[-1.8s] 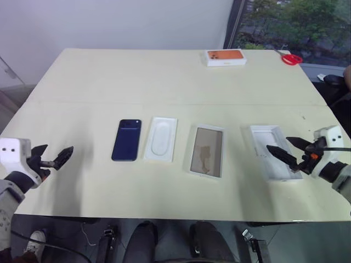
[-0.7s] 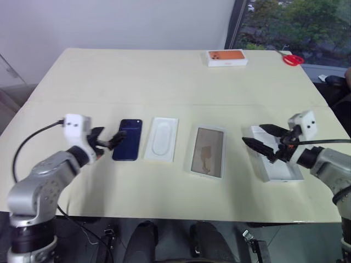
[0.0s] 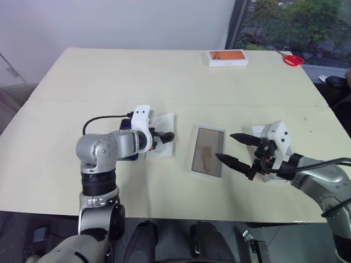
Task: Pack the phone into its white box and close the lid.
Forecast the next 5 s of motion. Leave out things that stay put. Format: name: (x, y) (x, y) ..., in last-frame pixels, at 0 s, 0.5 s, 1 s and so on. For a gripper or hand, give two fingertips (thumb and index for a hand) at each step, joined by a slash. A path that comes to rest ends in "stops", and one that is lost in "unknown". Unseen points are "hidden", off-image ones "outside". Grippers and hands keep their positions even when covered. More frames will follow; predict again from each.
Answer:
white moulded insert tray: (161, 136) (163, 137) (163, 138) (167, 137) (176, 131) (197, 138) (207, 146) (209, 149) stops
left gripper: (174, 135)/(160, 137) (168, 129)/(154, 131) (168, 133)/(155, 136) (165, 138)/(158, 138) (168, 132)/(165, 134) (187, 135)/(187, 140) (198, 141)/(199, 147) (206, 143)/(204, 146) (194, 130)/(190, 133) (167, 136)/(153, 136) (147, 143)/(127, 140)
right gripper: (215, 154)/(230, 135) (216, 158)/(231, 139) (217, 159)/(231, 140) (217, 158)/(233, 139) (220, 156)/(236, 137) (228, 155)/(244, 137) (232, 155)/(249, 137) (231, 155)/(248, 137) (226, 148)/(238, 134) (212, 140)/(215, 134) (196, 137)/(196, 135)

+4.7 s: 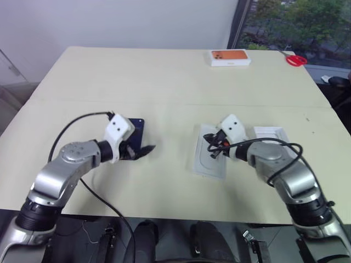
dark blue phone: (127, 140) (127, 140) (127, 140) (130, 139) (135, 139) (145, 139) (153, 143) (157, 144) (160, 145) stops
left gripper: (155, 146)/(135, 143) (141, 141)/(122, 139) (126, 137)/(108, 134) (120, 136)/(106, 140) (132, 137)/(121, 141) (140, 134)/(131, 142) (147, 138)/(139, 145) (154, 142)/(145, 147) (158, 144)/(148, 149) stops
right gripper: (204, 138)/(203, 135) (191, 136)/(191, 134) (178, 135)/(178, 133) (156, 140)/(157, 138) (142, 145)/(144, 143) (138, 148)/(139, 145) (149, 144)/(150, 142) (167, 139)/(168, 137) (174, 138)/(176, 136) (171, 146)/(172, 144) (170, 145)/(171, 142)

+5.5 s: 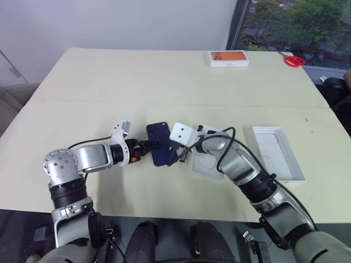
dark blue phone: (162, 144) (157, 145) (155, 145) (152, 142) (151, 144) (154, 140) (159, 135) (212, 139) (213, 147) (214, 150) (214, 150)
white box lid with blue phone picture: (278, 154) (273, 152) (270, 151) (270, 151) (270, 151) (273, 152) (279, 155) (280, 156) stops
left gripper: (162, 144)/(151, 148) (160, 145)/(147, 148) (156, 143)/(143, 147) (162, 140)/(148, 147) (155, 139)/(141, 148) (150, 143)/(146, 146) (154, 137)/(151, 141) (208, 140)/(205, 144) (209, 147)/(206, 150) (211, 150)/(207, 153) (214, 149)/(208, 152)
right gripper: (171, 145)/(171, 142) (168, 148)/(168, 146) (167, 150)/(167, 147) (163, 150)/(164, 148) (163, 150)/(163, 148) (167, 150)/(167, 148) (186, 133)/(188, 130) (240, 144)/(241, 142) (243, 150)/(244, 148) (241, 155)/(242, 153) (237, 158)/(238, 157)

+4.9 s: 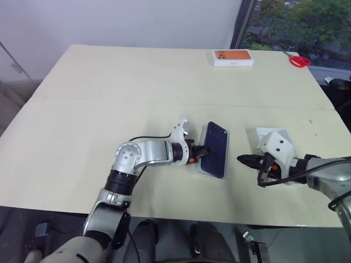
white moulded insert tray: (213, 152) (213, 152) (213, 152) (213, 152) (212, 152) (219, 153) (223, 155) (223, 155) (223, 155) (223, 155) (220, 154)
dark blue phone: (214, 150) (213, 151) (212, 152) (212, 152) (212, 152) (219, 153) (223, 155) (223, 155) (223, 155) (223, 155) (220, 154)
white box base with brown interior: (213, 153) (213, 153) (213, 153) (213, 153) (212, 153) (219, 155) (223, 156) (223, 156) (223, 156) (223, 156) (220, 155)
white box lid with blue phone picture: (281, 156) (281, 156) (281, 156) (281, 156) (281, 156) (281, 156) (281, 156) (281, 156) (281, 156) (280, 152) (261, 134)
left gripper: (211, 150)/(208, 153) (223, 147)/(206, 151) (208, 144)/(193, 146) (169, 142)/(160, 134) (191, 157)/(189, 155) (203, 159)/(202, 157) (206, 161)/(205, 159) (201, 164)/(200, 163) (180, 160)/(179, 158) (183, 165)/(182, 163) (181, 157)/(180, 156)
right gripper: (237, 159)/(237, 157) (237, 156)/(238, 155) (234, 153)/(234, 152) (237, 153)/(238, 152) (233, 158)/(234, 156) (236, 163)/(236, 161) (239, 164)/(240, 162) (244, 158)/(250, 152) (256, 155)/(270, 147) (256, 157)/(266, 155) (247, 139)/(252, 141)
human hand: outside outside outside outside outside (319, 51)/(321, 48) (311, 70)/(315, 67) (326, 50)/(318, 51) outside outside outside

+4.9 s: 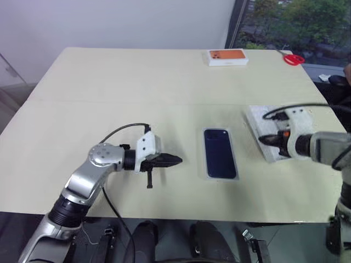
white box lid with blue phone picture: (274, 133) (211, 139) (186, 144) (198, 145) (212, 149) (218, 152) (221, 152) (224, 152) (225, 152) (227, 151) (230, 149)
left gripper: (183, 161)/(182, 159) (173, 145)/(173, 144) (171, 140)/(171, 139) (188, 140)/(187, 138) (192, 136)/(191, 134) (188, 147)/(187, 146) (198, 158)/(197, 157) (206, 159)/(205, 157) (207, 157)/(206, 155) (209, 155)/(208, 153) (212, 152)/(211, 150)
right gripper: (258, 139)/(264, 141) (201, 138)/(206, 142) (182, 136)/(189, 144) (208, 122)/(221, 133) (234, 126)/(252, 127) (244, 141)/(256, 136) (243, 148)/(247, 145) (242, 151)/(243, 149) (243, 153)/(244, 151) (245, 153)/(246, 151) (247, 152)/(248, 150)

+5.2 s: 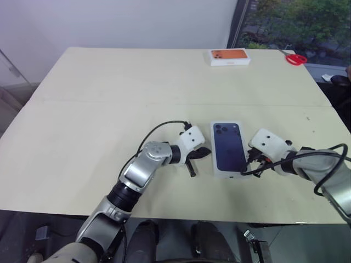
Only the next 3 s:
white box lid with blue phone picture: (230, 149) (232, 149) (233, 152) (233, 152) (234, 153) (234, 156) (231, 155)
left gripper: (212, 152)/(211, 150) (213, 152)/(212, 151) (214, 155)/(213, 153) (213, 156)/(212, 154) (220, 130)/(219, 128) (222, 136)/(220, 135) (157, 120)/(156, 118)
right gripper: (247, 152)/(248, 150) (249, 151)/(250, 149) (251, 155)/(252, 153) (251, 157)/(252, 155) (245, 167)/(246, 165) (245, 169)/(246, 167) (242, 122)/(243, 121)

